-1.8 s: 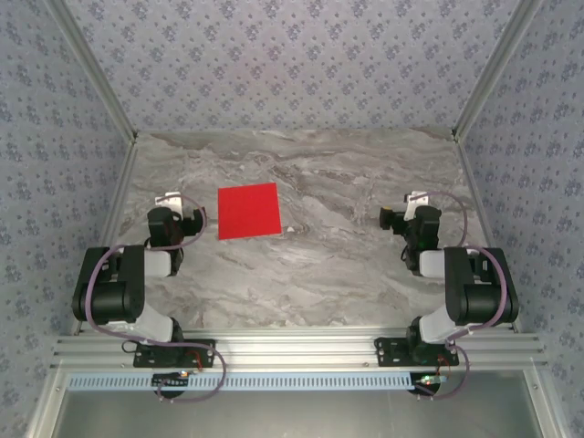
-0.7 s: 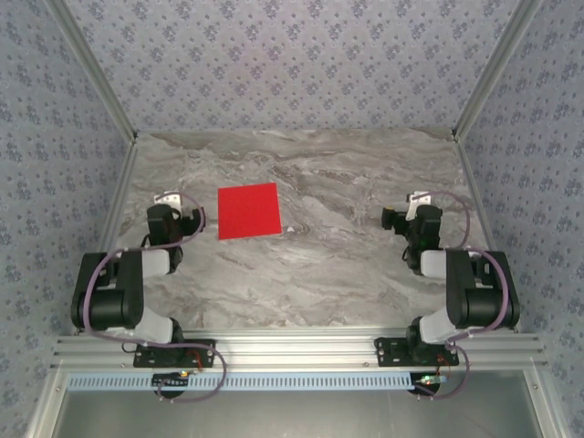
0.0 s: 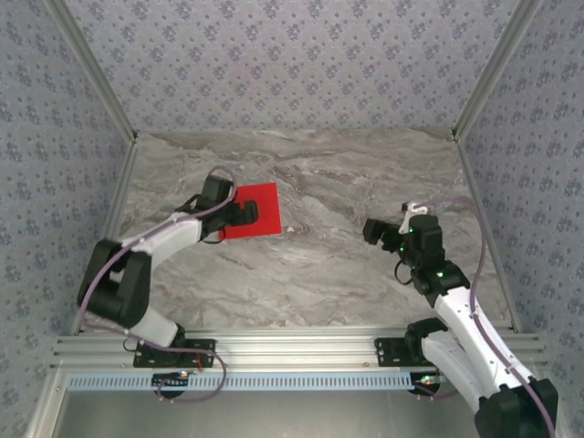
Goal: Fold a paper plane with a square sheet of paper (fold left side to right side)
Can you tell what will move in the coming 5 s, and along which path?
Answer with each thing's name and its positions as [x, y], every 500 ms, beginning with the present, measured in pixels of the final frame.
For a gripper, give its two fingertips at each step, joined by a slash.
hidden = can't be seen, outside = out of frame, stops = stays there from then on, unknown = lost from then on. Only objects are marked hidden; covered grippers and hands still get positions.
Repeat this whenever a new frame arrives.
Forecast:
red square paper: [249, 211] [256, 217] [264, 224] [271, 232] [276, 237] [276, 237] [276, 237] [273, 235] [275, 227] [292, 205] [287, 215]
robot's left gripper: [222, 215]/[251, 210] [244, 211]/[272, 210] [254, 218]/[282, 221] [262, 246]/[292, 253] [245, 245]/[271, 238] [249, 252]/[271, 243] [249, 253]/[269, 246] [249, 252]/[267, 245] [229, 231]/[246, 221] [233, 209]/[246, 209] [257, 203]/[266, 215]
robot's right gripper: [370, 222]/[400, 227] [356, 233]/[388, 235] [355, 234]/[387, 235] [353, 236]/[385, 238] [316, 225]/[346, 225] [293, 213]/[321, 213] [285, 220]/[314, 220] [276, 234]/[293, 232] [279, 227]/[285, 227] [297, 212]/[300, 211] [297, 222]/[298, 219]

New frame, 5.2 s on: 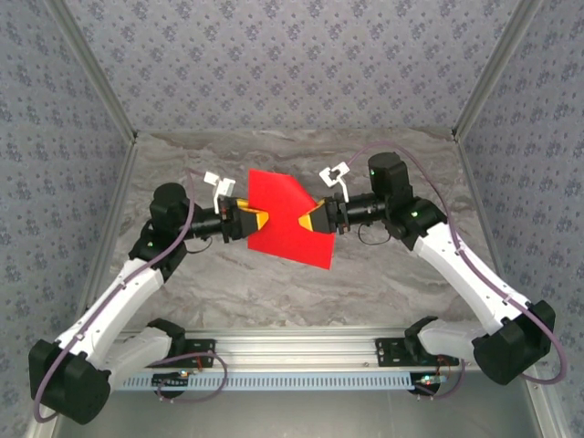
red square paper: [287, 219] [299, 242] [289, 249] [293, 246] [298, 243] stops
robot's left gripper: [264, 209]/[267, 215] [275, 237]/[275, 237] [269, 246]/[269, 246] [268, 240]/[274, 239] [286, 238]/[300, 233] [291, 239]/[299, 236] [292, 238]/[298, 236] [277, 240]/[290, 236] [283, 242]/[297, 239] stops
robot's right gripper: [299, 222]/[300, 220] [323, 219]/[342, 216] [320, 242]/[321, 242] [311, 250]/[311, 250] [311, 250]/[312, 250] [308, 230]/[316, 233] [301, 235]/[304, 236] [310, 237]/[310, 237] [312, 240]/[313, 240] [314, 233]/[325, 235] [327, 232]/[340, 234]

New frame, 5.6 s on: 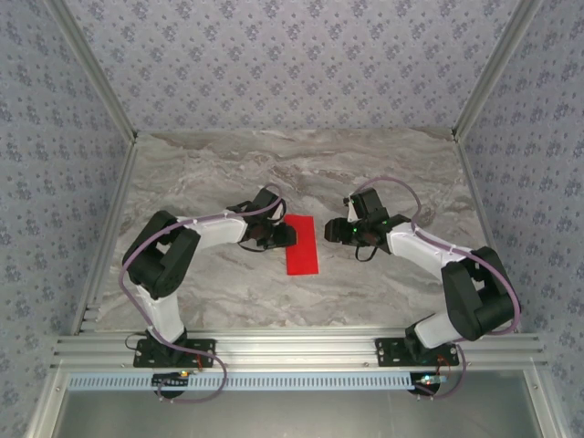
robot's left gripper: [284, 244]/[293, 242] [283, 244]/[294, 242] [284, 244]/[295, 242] [284, 244]/[295, 242] [284, 244]/[295, 242] [284, 244]/[295, 242] [278, 234]/[294, 232] [300, 237]/[306, 236] [293, 246]/[298, 245] [281, 244]/[285, 243] [296, 239]/[300, 239]
robot's right gripper: [327, 234]/[341, 236] [327, 233]/[341, 236] [327, 233]/[341, 236] [321, 238]/[334, 240] [310, 245]/[314, 246] stops

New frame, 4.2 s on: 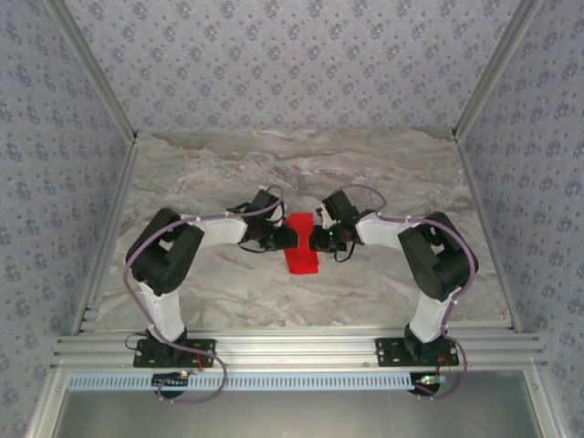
robot's left gripper: [291, 245]/[295, 244] [287, 241]/[291, 240] [296, 242]/[300, 241] [296, 244]/[299, 243] [296, 244]/[299, 244] [293, 250]/[298, 250] [293, 251]/[300, 250] [292, 264]/[298, 265] [290, 283]/[295, 284] [294, 245]/[300, 244] [296, 253]/[301, 253]
robot's right gripper: [311, 248]/[313, 248] [310, 248]/[312, 248] [310, 248]/[312, 248] [308, 237]/[310, 237] [300, 227]/[302, 227] stops

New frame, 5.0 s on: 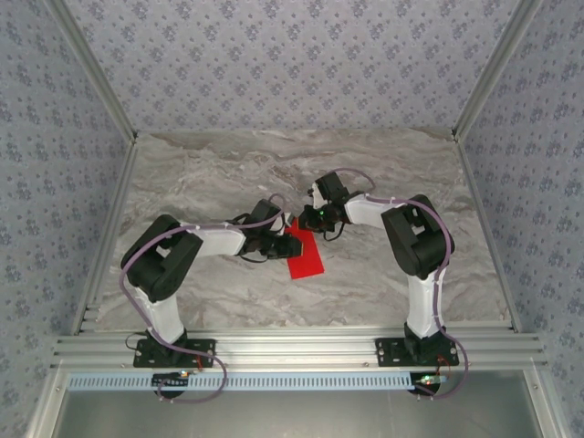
robot's left gripper: [296, 253]/[301, 253] [296, 253]/[300, 253] [295, 253]/[300, 253] [296, 249]/[301, 249] [293, 241]/[297, 240] [286, 223]/[290, 222] [279, 211]/[285, 210] [282, 219]/[290, 217] [291, 243]/[298, 242] stops
robot's right gripper: [299, 228]/[300, 228] [312, 221]/[317, 222] [313, 268]/[315, 268] [314, 268]/[315, 268] [315, 268]/[316, 268] [315, 267]/[315, 267] [310, 273]/[311, 273] [308, 265]/[314, 265] [326, 257]/[335, 259] [320, 254]/[330, 258] [318, 239]/[329, 243]

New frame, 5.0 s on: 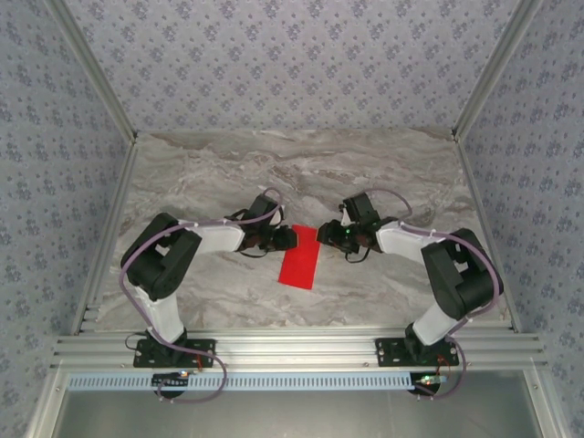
robot's left gripper: [290, 244]/[295, 243] [289, 245]/[295, 244] [289, 245]/[295, 244] [289, 245]/[295, 244] [289, 245]/[295, 244] [289, 245]/[295, 244] [289, 245]/[294, 244] [289, 245]/[294, 244] [288, 245]/[295, 245] [277, 236]/[292, 237] [286, 274]/[304, 286]
robot's right gripper: [318, 239]/[329, 244] [316, 234]/[326, 239] [312, 228]/[322, 233] [313, 249]/[324, 254] [306, 265]/[317, 271] [306, 265]/[316, 271] [306, 267]/[317, 272] [304, 266]/[312, 271] [304, 260]/[313, 265] [307, 246]/[314, 252] [302, 238]/[308, 243]

